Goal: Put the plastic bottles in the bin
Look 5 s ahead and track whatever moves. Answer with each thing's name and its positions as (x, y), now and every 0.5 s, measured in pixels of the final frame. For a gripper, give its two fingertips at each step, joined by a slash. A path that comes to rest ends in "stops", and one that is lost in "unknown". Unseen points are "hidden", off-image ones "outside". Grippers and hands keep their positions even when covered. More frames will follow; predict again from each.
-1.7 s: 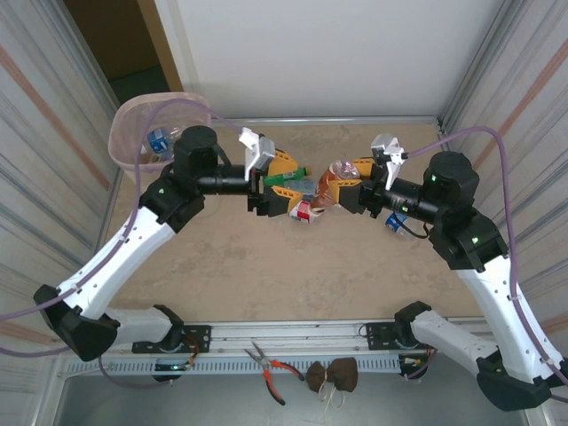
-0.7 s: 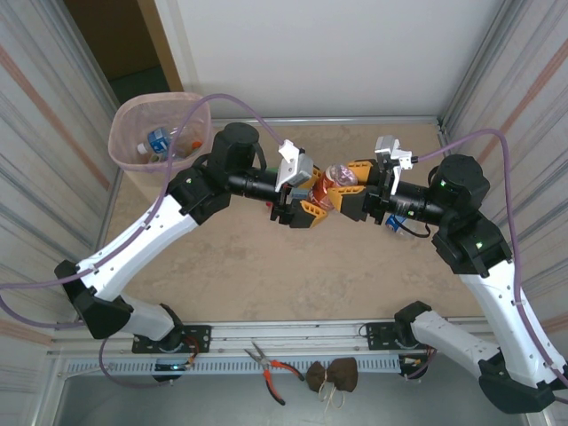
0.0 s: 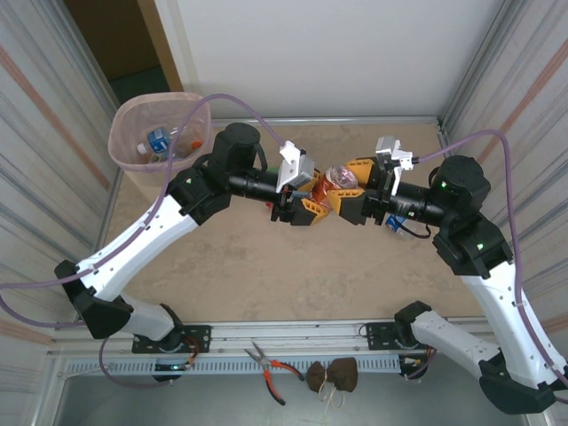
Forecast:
orange-labelled bottle: (328, 189) (292, 155) (215, 116) (151, 112) (143, 126) (145, 143) (138, 156) stops
robot's left gripper: (329, 191)/(327, 213) (299, 163)/(305, 182) (207, 119)/(223, 129) (137, 113)/(157, 116) (133, 125)/(151, 127) (134, 152)/(152, 152) (129, 145)/(155, 144) (127, 127)/(146, 126) (135, 141)/(146, 140) (140, 146)/(150, 145) (144, 125)/(155, 123)
robot's right gripper: (330, 192)/(339, 171) (343, 186)/(363, 159) (344, 180)/(365, 155) (344, 181)/(366, 156) (341, 184)/(363, 160) (340, 185)/(362, 161) (340, 184)/(362, 161) (341, 183)/(364, 160) (340, 181)/(364, 159) (337, 174)/(363, 157) (353, 171)/(382, 171)

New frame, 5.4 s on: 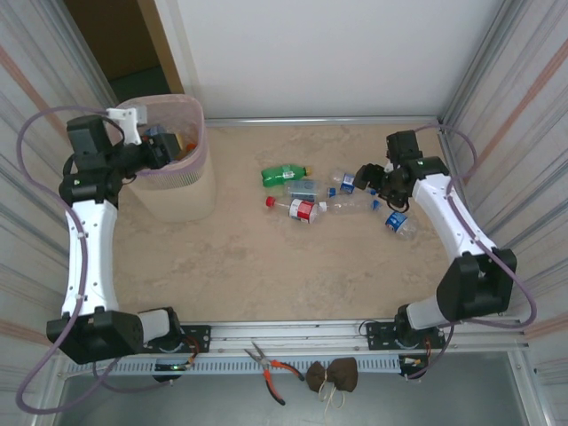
clear unlabelled bottle with white cap: (348, 204) (348, 204) (348, 205) (347, 206) (349, 201) (354, 193) (358, 185) (353, 176) (342, 177) (334, 179) (329, 179)
robot's left gripper: (170, 141)/(180, 139) (197, 159)/(207, 159) (197, 161)/(207, 161) (196, 162)/(206, 162) (197, 162)/(206, 162) (198, 162)/(208, 162) (224, 159)/(233, 163) (269, 160)/(275, 173) (311, 176)/(309, 204) (333, 190)/(326, 219) (335, 189)/(330, 213)
robot's right gripper: (359, 184)/(384, 196) (359, 189)/(372, 212) (357, 190)/(364, 213) (354, 195)/(361, 217) (356, 206)/(361, 223) (365, 198)/(369, 214) (369, 164)/(379, 178) (352, 150)/(363, 149) (334, 173)/(342, 155) (326, 182)/(331, 159) (322, 184)/(328, 161)

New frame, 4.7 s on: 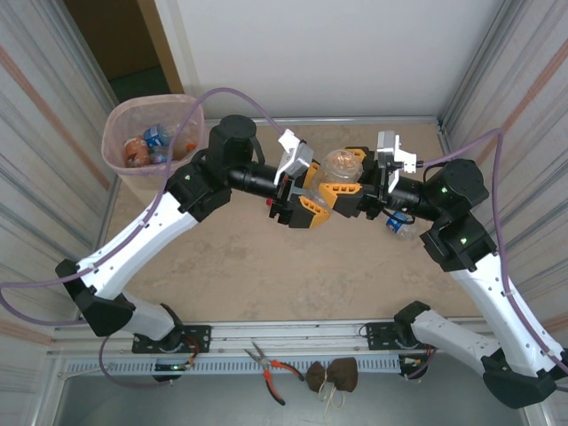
clear unlabelled bottle with white cap: (332, 178) (327, 179) (323, 180) (256, 140) (165, 104) (153, 125) (150, 128) (149, 126) (152, 122) (157, 116) (162, 120)
robot's left gripper: (335, 189)/(329, 217) (335, 190)/(330, 213) (325, 190)/(324, 212) (255, 147)/(266, 165) (158, 117)/(179, 125) (138, 127)/(159, 133) (139, 130)/(158, 132) (133, 126)/(143, 111) (156, 124)/(156, 104) (159, 129)/(153, 111) (156, 124)/(144, 98)
robot's right gripper: (323, 183)/(328, 160) (322, 184)/(327, 161) (327, 191)/(340, 153) (341, 192)/(359, 151) (334, 186)/(353, 148) (333, 185)/(353, 147) (333, 184)/(353, 147) (334, 183)/(355, 147) (337, 186)/(360, 150) (344, 189)/(368, 153) (343, 189)/(367, 154)

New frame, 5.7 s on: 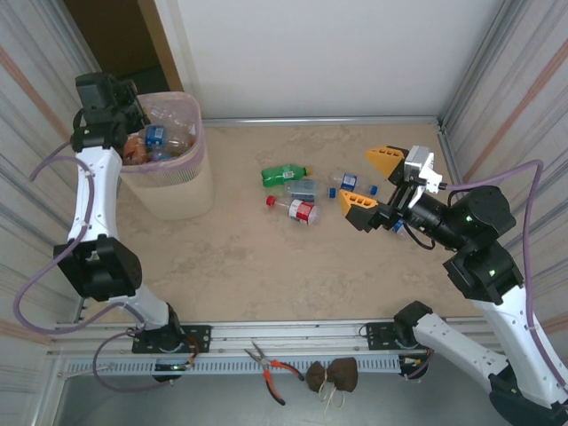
clear unlabelled bottle with white cap: (169, 127) (174, 129) (178, 130) (179, 133) (179, 135) stops
robot's left gripper: (142, 108)/(134, 90) (127, 98)/(123, 87) (160, 91)/(159, 80) (183, 101)/(183, 91) (164, 92)/(164, 82) (174, 114)/(176, 104) (158, 100)/(161, 90) (159, 128)/(168, 119) (171, 160)/(180, 153) (178, 168)/(187, 162) (180, 166)/(188, 160)
robot's right gripper: (343, 189)/(366, 154) (341, 188)/(364, 154) (341, 188)/(364, 154) (343, 190)/(367, 154) (344, 190)/(367, 155) (344, 189)/(367, 154) (332, 177)/(361, 156) (345, 177)/(375, 170) (365, 201)/(388, 193) (372, 211)/(387, 201) (368, 212)/(379, 202)

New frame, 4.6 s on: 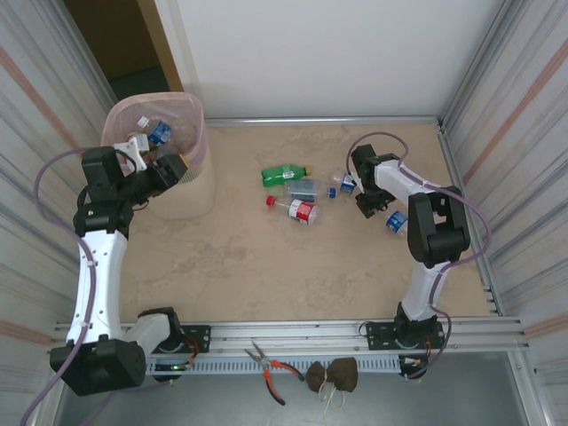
Pepsi bottle with blue cap: (397, 222) (399, 222) (399, 222) (381, 213) (364, 204) (348, 197) (335, 194) (323, 192) (319, 191) (280, 170) (215, 134)
robot's left gripper: (179, 168)/(187, 162) (180, 166)/(188, 160) (179, 166)/(187, 160) (179, 166)/(187, 161) (212, 163)/(223, 164) (264, 166)/(276, 179) (305, 173)/(312, 193) (321, 186)/(324, 205) (322, 190)/(323, 206) (308, 182)/(311, 197) (234, 140)/(246, 150)
robot's right gripper: (371, 212)/(386, 202) (368, 212)/(379, 202) (372, 211)/(380, 202) (372, 202)/(379, 197) (358, 182)/(365, 178) (342, 164)/(348, 161) (331, 158)/(336, 153) (324, 159)/(328, 153) (323, 158)/(327, 152) (328, 160)/(341, 143) (337, 155)/(354, 138)

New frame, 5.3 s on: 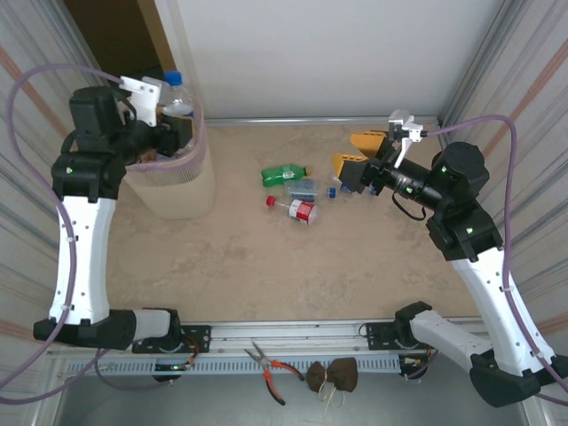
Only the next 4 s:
Pepsi bottle with blue cap: (176, 113) (134, 127) (130, 141) (138, 148) (143, 146) (147, 143) (151, 140) stops
robot's left gripper: (174, 116)/(191, 121) (123, 127)/(141, 128) (120, 134)/(137, 136) (132, 158)/(148, 160) (127, 144)/(153, 146) (129, 131)/(154, 132) (164, 138)/(181, 136) (186, 150)/(199, 149) (199, 155)/(212, 154)
robot's right gripper: (336, 155)/(352, 138) (332, 154)/(348, 138) (329, 154)/(346, 137) (327, 155)/(343, 139) (330, 157)/(346, 140) (331, 159)/(347, 142) (301, 187)/(317, 172) (299, 213)/(312, 196) (303, 218)/(314, 199)

